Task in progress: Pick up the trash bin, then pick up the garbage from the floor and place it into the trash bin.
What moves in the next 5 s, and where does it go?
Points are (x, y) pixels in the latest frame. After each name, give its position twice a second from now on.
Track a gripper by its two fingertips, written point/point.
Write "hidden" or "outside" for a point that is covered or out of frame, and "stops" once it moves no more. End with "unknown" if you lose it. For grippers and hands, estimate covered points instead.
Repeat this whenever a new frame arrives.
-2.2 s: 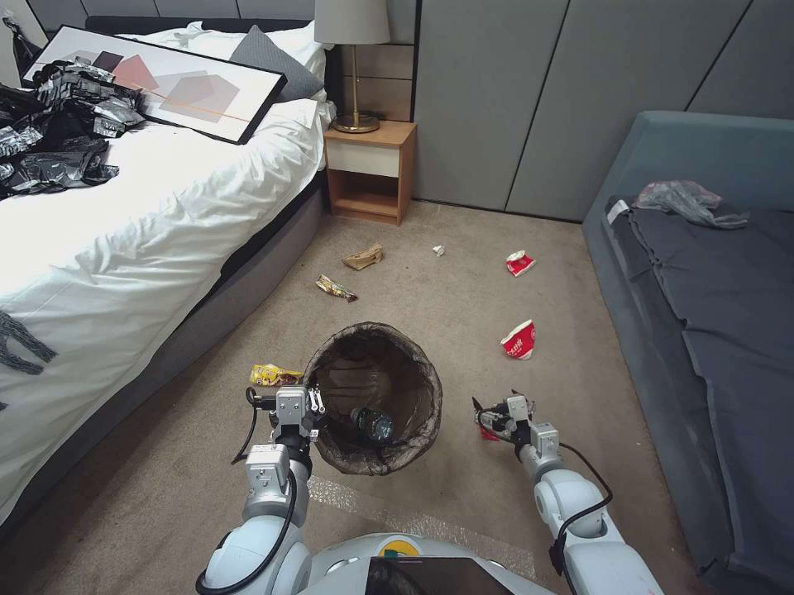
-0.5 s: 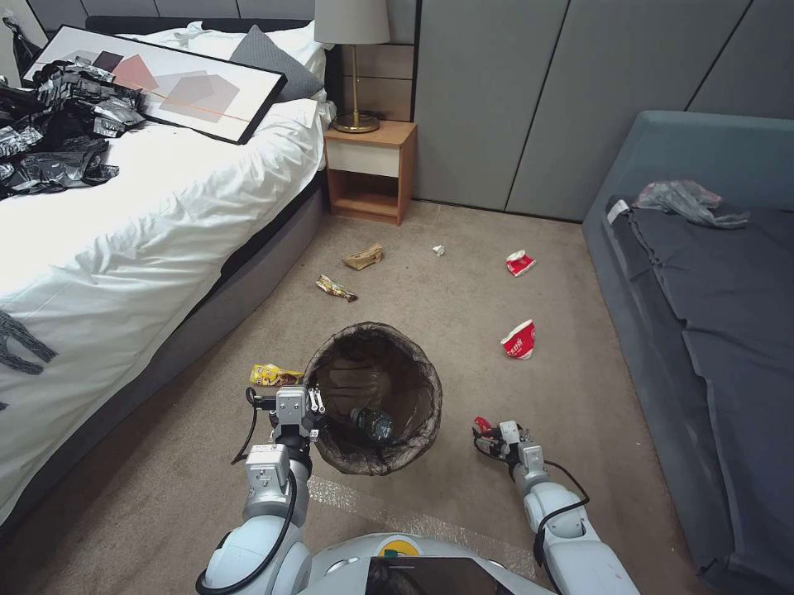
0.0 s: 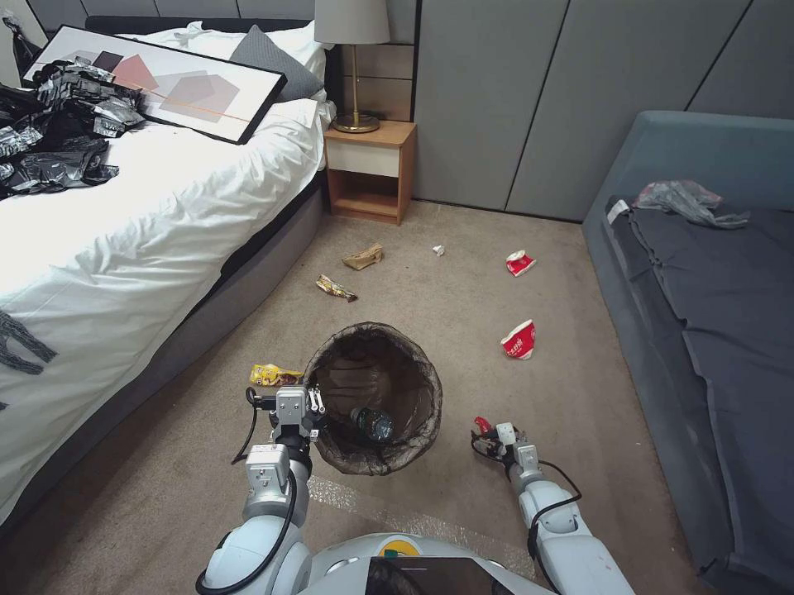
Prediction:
small red wrapper: (486, 429) (485, 428) (487, 426) (489, 418) (480, 360) (427, 342) (378, 376) (363, 398) (347, 410) stops
robot's right gripper: (507, 425)/(472, 431) (497, 427)/(480, 430) (488, 429)/(488, 429) (490, 427)/(490, 427) (484, 372)/(484, 372) (437, 326)/(437, 326) (373, 394)/(373, 395) (370, 394)/(363, 405) (383, 381)/(359, 417) (426, 336)/(384, 375) (541, 349)/(482, 351)

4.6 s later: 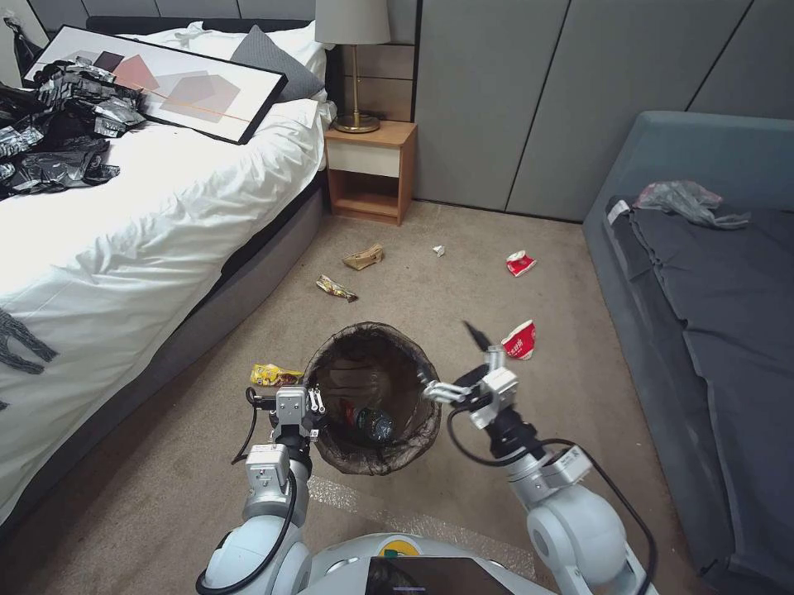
crushed red paper cup: (519, 340) (519, 340) (519, 340) (521, 345) (524, 355) (529, 367) (539, 395) (549, 419) (556, 438) stops
crushed red paper cup: (520, 263) (520, 263) (520, 263) (521, 266) (524, 272) (528, 279) (535, 294) (543, 307) (547, 316) stops
robot's right gripper: (461, 325)/(413, 352) (552, 354)/(492, 353) (578, 362)/(512, 359) (582, 358)/(516, 354) (591, 353)/(524, 349) (594, 351)/(527, 347) (598, 349)/(530, 344) (599, 348)/(531, 343) (606, 338)/(537, 335) (609, 330)/(545, 323) (590, 351)/(536, 342)

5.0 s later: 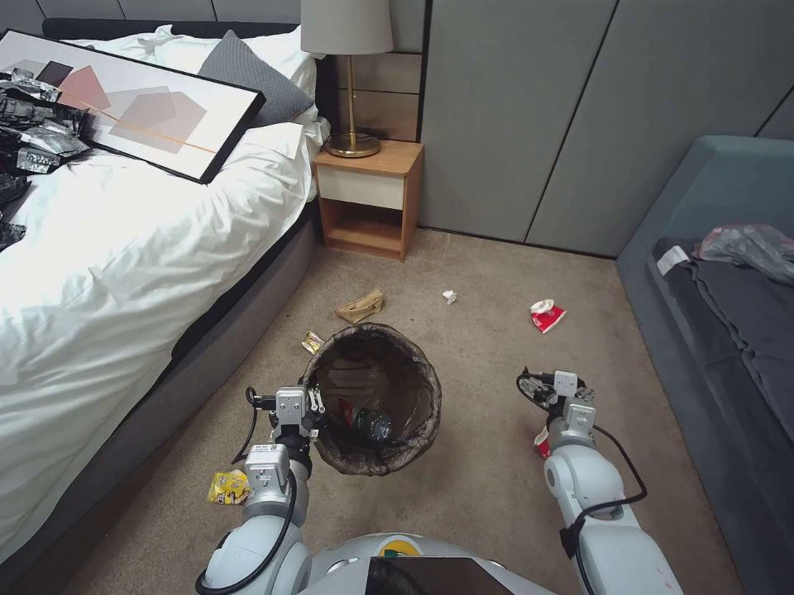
crushed red paper cup: (556, 435) (556, 435) (557, 433) (551, 426) (548, 424) (548, 408) (520, 317) (415, 323) (380, 351) (367, 377) (354, 403)
clear plastic bottle: (371, 423) (371, 423) (371, 423) (371, 423) (371, 423) (371, 423) (371, 423) (371, 423) (375, 416) (379, 409) (384, 401)
robot's right gripper: (590, 351)/(536, 342) (574, 381)/(527, 372) (584, 427)/(540, 417) (561, 441)/(538, 435) (551, 436)/(546, 435) (551, 426)/(549, 425) (524, 312)/(524, 312) (450, 304)/(450, 305) (364, 383)/(364, 383) (363, 390)/(353, 407) (380, 376)/(353, 423)

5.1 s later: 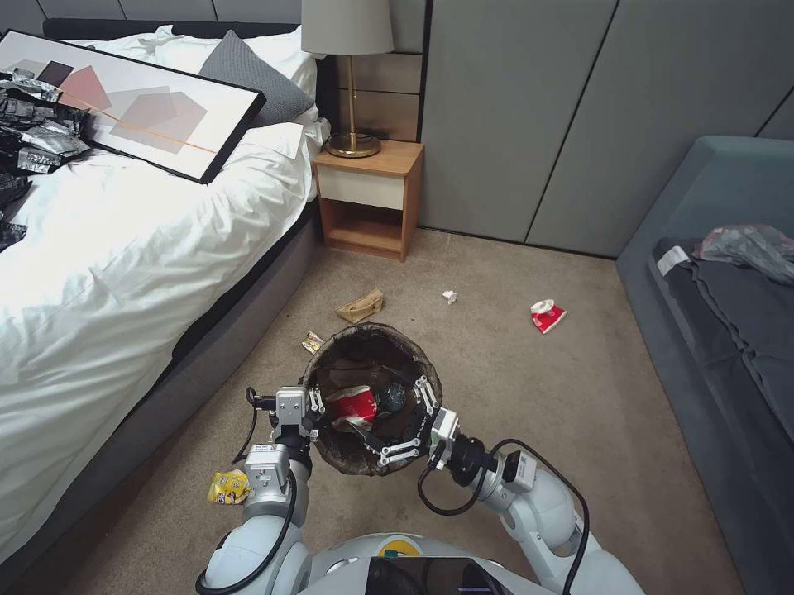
crushed red paper cup: (547, 316) (547, 316) (547, 316) (547, 316) (551, 323) (556, 333) hidden hidden hidden hidden hidden
robot's right gripper: (384, 372)/(353, 428) (482, 308)/(428, 335) (599, 355)/(531, 348) (597, 370)/(528, 364) (613, 363)/(542, 356) (617, 358)/(545, 352) (622, 352)/(549, 346) (622, 345)/(548, 340) stops

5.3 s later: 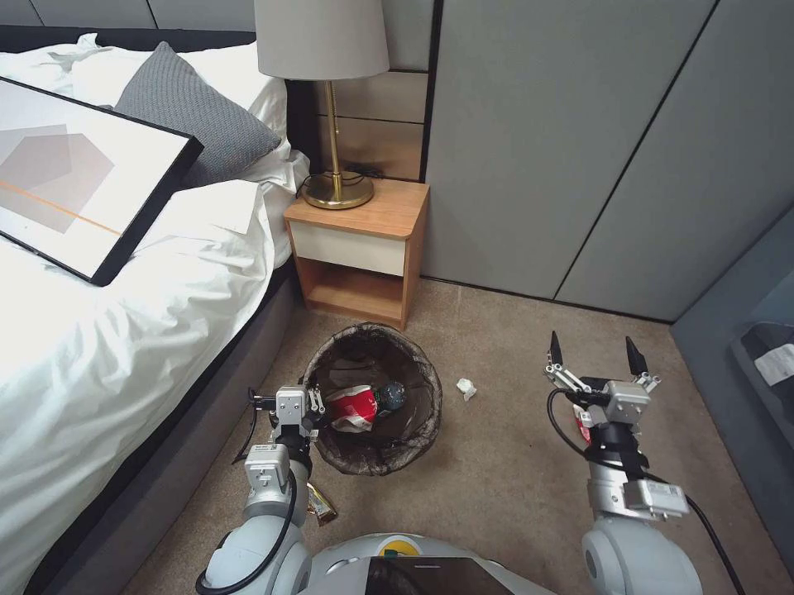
crushed red paper cup: (595, 421) (595, 421) (595, 421) (595, 421) (595, 421) (595, 421) (596, 421) (598, 418) (598, 416) (595, 410) (592, 386)
robot's right gripper: (627, 340)/(554, 335) (632, 342)/(563, 334) (642, 337)/(572, 330) (634, 341)/(570, 334) (622, 366)/(567, 357) (620, 393)/(570, 381) (627, 416)/(579, 402) (620, 425)/(575, 408) (607, 430)/(569, 410) (603, 415)/(586, 407) (595, 407)/(595, 407)

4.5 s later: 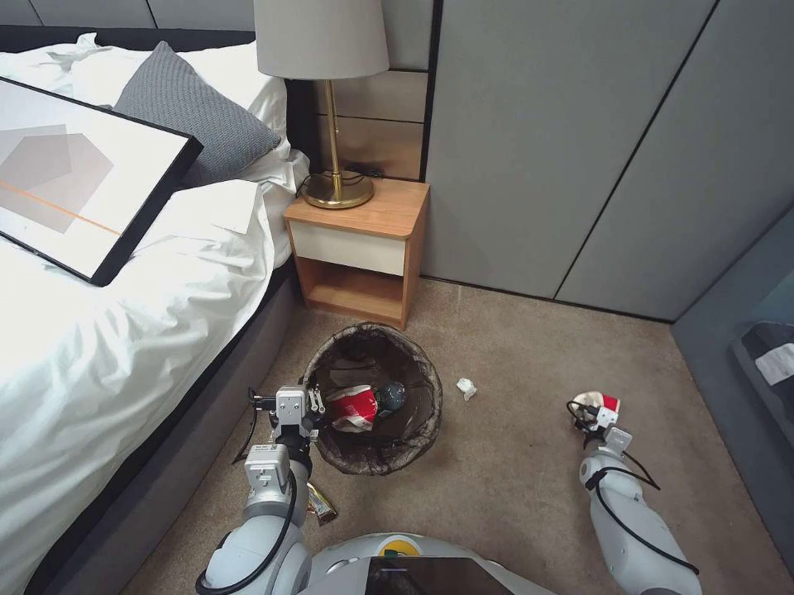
crushed red paper cup: (595, 410) (592, 386) (588, 362) (519, 305) (432, 308) (395, 339) (370, 371) (346, 404) stops
robot's right gripper: (603, 415)/(586, 407) (595, 407)/(595, 407) (594, 395)/(594, 395) (516, 309)/(516, 309) (434, 322)/(434, 322) (410, 344)/(410, 345) (382, 386)/(381, 386) (385, 400)/(366, 419) (401, 399)/(366, 434) (449, 340)/(403, 372) (511, 328)/(455, 343)

